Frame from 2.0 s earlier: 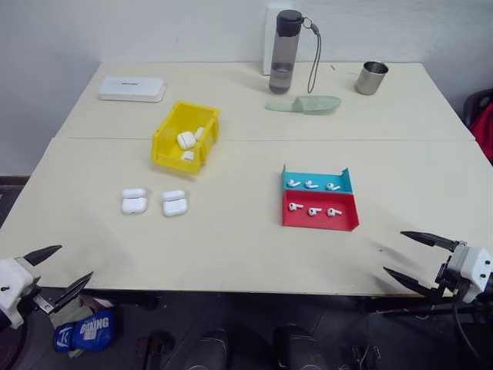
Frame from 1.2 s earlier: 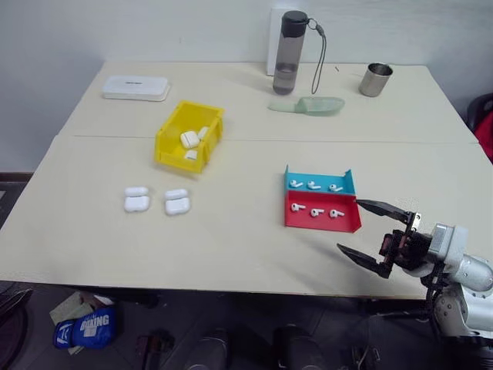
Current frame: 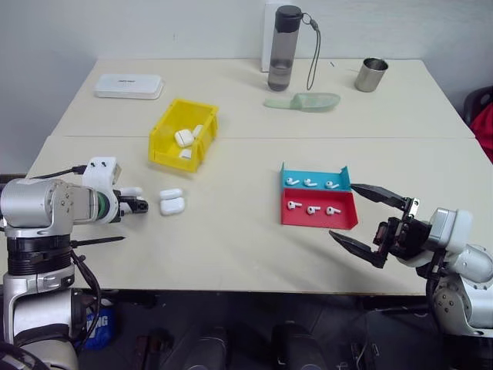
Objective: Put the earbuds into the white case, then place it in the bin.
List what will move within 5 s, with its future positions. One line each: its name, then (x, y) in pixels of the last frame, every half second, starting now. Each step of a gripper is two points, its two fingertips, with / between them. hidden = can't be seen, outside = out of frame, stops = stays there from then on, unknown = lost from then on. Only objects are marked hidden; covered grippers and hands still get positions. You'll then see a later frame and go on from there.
white earbud case: (131, 200) (136, 197) (126, 200) (133, 165) (240, 227) (240, 247) (239, 252) (240, 253) (239, 257) (239, 256) (239, 237)
white earbud: (332, 210) (337, 212) (330, 210) (342, 214) (333, 212) (339, 214) (336, 213) (336, 213) (336, 213) (336, 213) (334, 198)
white earbud: (331, 185) (337, 187) (329, 184) (342, 189) (332, 187) (338, 189) (334, 187) (334, 187) (334, 186) (334, 186) hidden
left gripper: (140, 199)/(148, 207) (146, 196)/(154, 203) (134, 200)/(140, 207) (131, 163)/(153, 183) (235, 215)/(256, 252) (237, 230)/(253, 273) (236, 232)/(250, 277) (237, 234)/(252, 278) (236, 238)/(251, 282) (236, 237)/(251, 280) (234, 220)/(254, 262)
right gripper: (350, 185)/(328, 230) (340, 177)/(320, 223) (340, 183)/(320, 228) (361, 188)/(342, 233) (418, 254)/(395, 286) (357, 202)/(350, 241) (342, 200)/(339, 229) (336, 201)/(335, 221) (333, 201)/(332, 218) (333, 205)/(332, 215) (328, 192)/(329, 203)

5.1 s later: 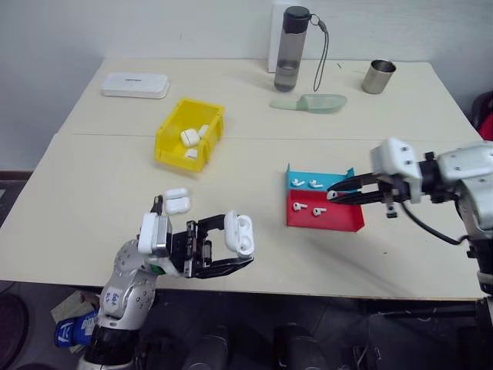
white earbud case: (240, 234) (246, 205) (248, 200) (248, 199) (252, 205) (252, 210) (252, 215) (240, 217) (228, 219) (233, 220) (239, 218)
white earbud: (334, 195) (292, 166) (257, 177) (257, 181) (263, 192) (260, 198) (258, 203) (245, 205) (233, 208) (237, 210) (243, 208)
left gripper: (234, 217)/(254, 258) (241, 191)/(262, 232) (243, 189)/(264, 230) (242, 186)/(265, 227) (246, 193)/(267, 234) (246, 197)/(267, 239) (247, 200)/(267, 243) (235, 203)/(255, 243) (223, 205)/(243, 244) (228, 206)/(248, 244) (234, 205)/(255, 243)
right gripper: (327, 190)/(328, 200) (286, 157)/(284, 176) (250, 166)/(248, 187) (251, 170)/(250, 190) (257, 182)/(256, 200) (255, 188)/(254, 206) (252, 193)/(252, 210) (323, 195)/(317, 222) (394, 196)/(381, 234) (395, 198)/(383, 227) (361, 184)/(357, 208)

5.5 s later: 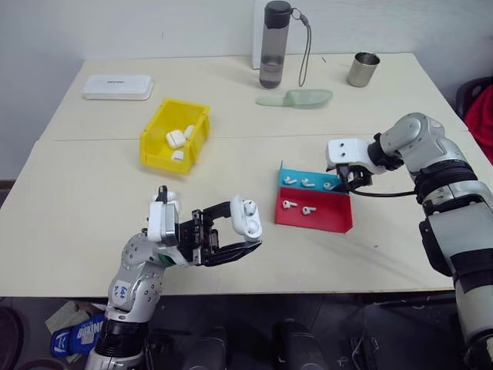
white earbud case: (246, 217) (246, 218) (243, 217) (243, 217) (243, 217) (241, 212) (241, 205) (245, 199) (250, 193) (250, 194) (245, 195)
white earbud: (250, 207) (250, 208) (246, 206) (246, 206) (246, 206) (244, 201) (244, 195) (249, 189) (254, 182) (253, 184) (248, 186)
white earbud: (329, 186) (329, 184) (327, 183) (327, 183) (327, 183) (330, 160) (326, 141) (296, 163) (266, 185) (258, 195) (252, 201)
left gripper: (240, 203)/(262, 242) (240, 204)/(262, 243) (237, 203)/(259, 240) (237, 203)/(259, 240) (237, 203)/(259, 240) (235, 198)/(257, 235) (234, 193)/(257, 228) (240, 188)/(262, 222) (245, 183)/(267, 216) (245, 184)/(266, 217) (239, 186)/(260, 218)
right gripper: (327, 170)/(330, 190) (327, 177)/(328, 189) (324, 177)/(324, 189) (324, 178)/(327, 189) (324, 179)/(327, 189) (326, 156)/(327, 166) (322, 138)/(321, 147) (293, 158)/(291, 170) (264, 179)/(261, 193) (275, 186)/(275, 207) (300, 187)/(306, 220)

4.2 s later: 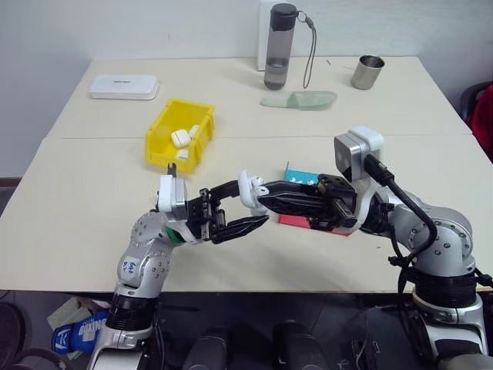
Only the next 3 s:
white earbud case: (253, 193) (248, 194) (245, 198) (264, 213) (262, 211) (169, 106) (171, 139)
white earbud: (257, 183) (251, 185) (247, 190) hidden hidden hidden hidden
white earbud: (261, 191) (255, 197) (252, 205) hidden hidden hidden hidden
left gripper: (248, 183)/(270, 217) (242, 185)/(264, 217) (240, 188)/(259, 220) (261, 201)/(273, 233) (258, 199)/(268, 230) (158, 105)/(185, 115) (158, 116)/(186, 126)
right gripper: (260, 185)/(257, 199) (285, 186)/(287, 212) (310, 183)/(313, 219) (261, 210)/(262, 220) (306, 223)/(306, 227) (405, 156)/(373, 183) (408, 151)/(365, 182)

